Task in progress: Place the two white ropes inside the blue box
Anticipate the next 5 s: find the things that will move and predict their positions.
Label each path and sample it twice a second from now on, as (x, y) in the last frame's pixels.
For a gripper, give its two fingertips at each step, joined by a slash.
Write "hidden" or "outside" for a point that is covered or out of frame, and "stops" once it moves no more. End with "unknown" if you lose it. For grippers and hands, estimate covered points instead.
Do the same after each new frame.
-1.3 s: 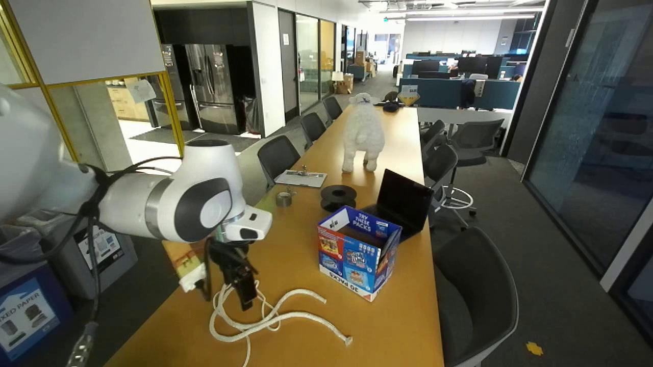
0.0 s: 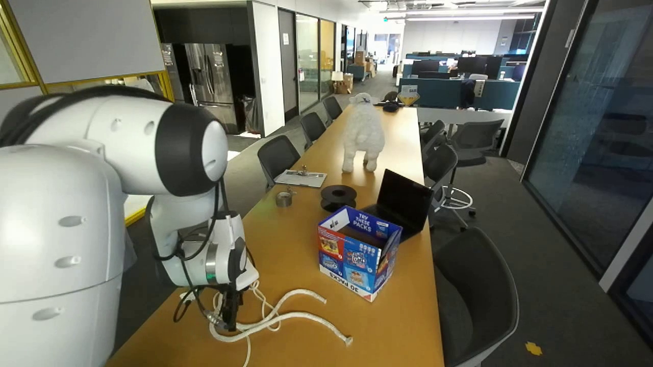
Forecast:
thick white rope: (269, 317) (269, 317) (269, 317) (269, 317) (276, 314) (289, 309) (302, 304) (331, 268) (353, 220) (359, 172) (357, 159)
thin white rope: (248, 308) (248, 308) (248, 308) (248, 308) (249, 310) (251, 313) (253, 316) (259, 310) (263, 306) stops
gripper: (234, 328)/(239, 304) (237, 331)/(240, 308) (253, 328)/(249, 305) (255, 337)/(247, 316) (256, 337)/(249, 321) (256, 329)/(255, 326) (280, 313)/(279, 311) (326, 254)/(325, 251) (358, 194)/(357, 191) (357, 133)/(357, 131) (350, 122)/(351, 120)

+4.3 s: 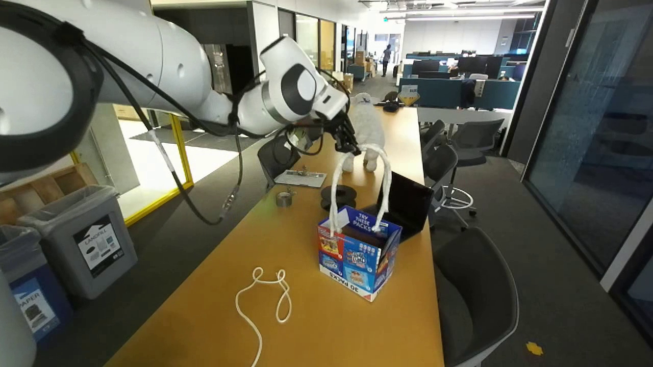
thick white rope: (359, 183) (358, 152) (355, 173) (352, 186) (349, 197) (349, 201) (349, 204) hidden hidden hidden hidden
gripper: (359, 153)/(359, 150) (351, 117)/(352, 114) (349, 140)/(350, 137) (348, 159)/(349, 156) (343, 170)/(344, 168) (343, 177)/(343, 175) (343, 183)/(343, 180) (336, 190)/(337, 177) (305, 196)/(302, 181) (289, 228)/(278, 215) (289, 255)/(271, 244)

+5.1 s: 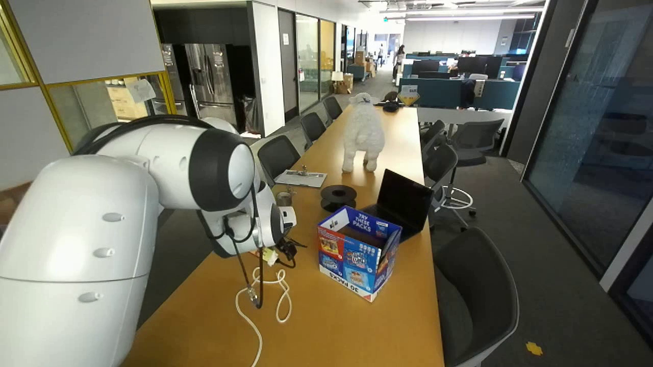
gripper: (290, 257)/(271, 248) (275, 267)/(251, 264) (254, 274)/(228, 278) (256, 279)/(232, 291) (245, 292)/(219, 302) (247, 298)/(221, 304) (255, 297)/(231, 304) (256, 295)/(233, 304) (261, 292)/(239, 302) (270, 295)/(248, 305) (293, 295)/(272, 303)

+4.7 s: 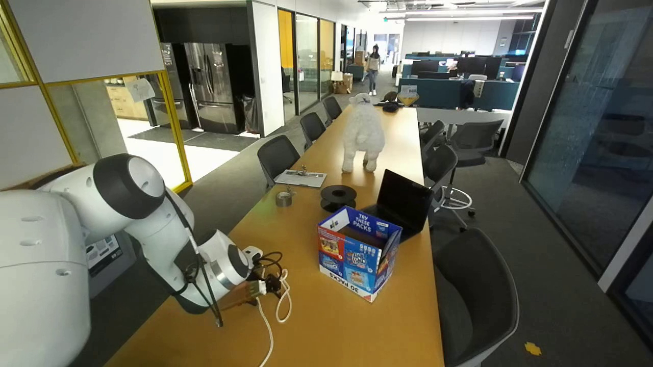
gripper: (278, 295)/(257, 305) (297, 295)/(276, 302) (309, 293)/(287, 293) (310, 288)/(288, 285) (309, 278)/(286, 278) (308, 282)/(285, 285) stops

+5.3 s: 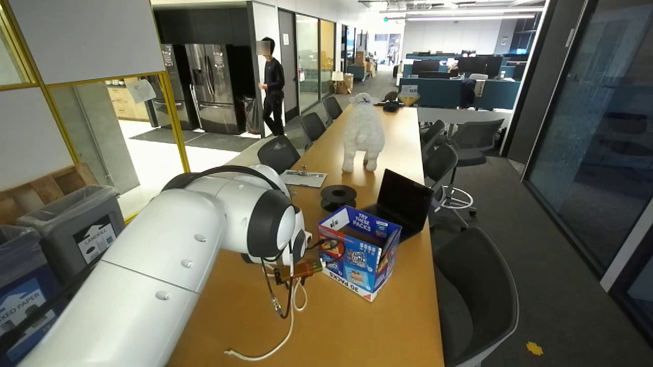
thin white rope: (280, 310) (279, 309) (290, 289) (303, 268) (320, 231) (346, 188) (365, 164) (368, 160) (360, 175) (348, 193) (343, 203)
gripper: (302, 283)/(288, 288) (298, 285)/(295, 285) (299, 284)/(296, 285) (322, 255)/(319, 256) (334, 204)/(331, 204) (361, 152)/(358, 153) (381, 123)/(379, 124) (383, 118)/(381, 119) (376, 142)/(373, 143) (362, 168)/(359, 168) (355, 182)/(353, 183)

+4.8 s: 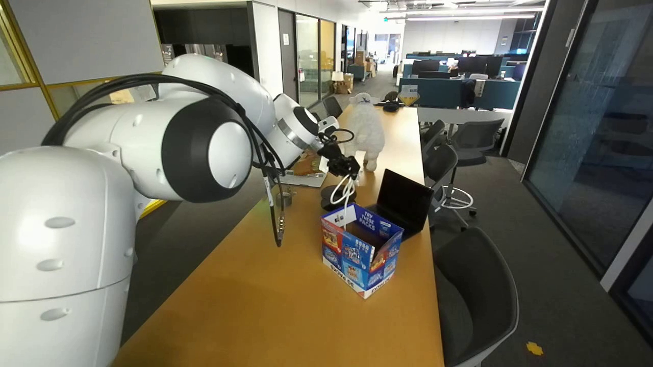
thin white rope: (344, 200) (342, 207) (343, 214) (345, 220) (348, 225) (352, 226) hidden hidden hidden hidden hidden
gripper: (357, 178)/(355, 178) (355, 186)/(352, 186) (355, 192)/(353, 192) (356, 203)/(354, 203) (361, 210)/(359, 211) (366, 213)/(364, 213) (367, 218)/(364, 219) (362, 217)/(349, 220) (355, 191)/(339, 197) (345, 182)/(325, 190) (326, 213)/(300, 215)

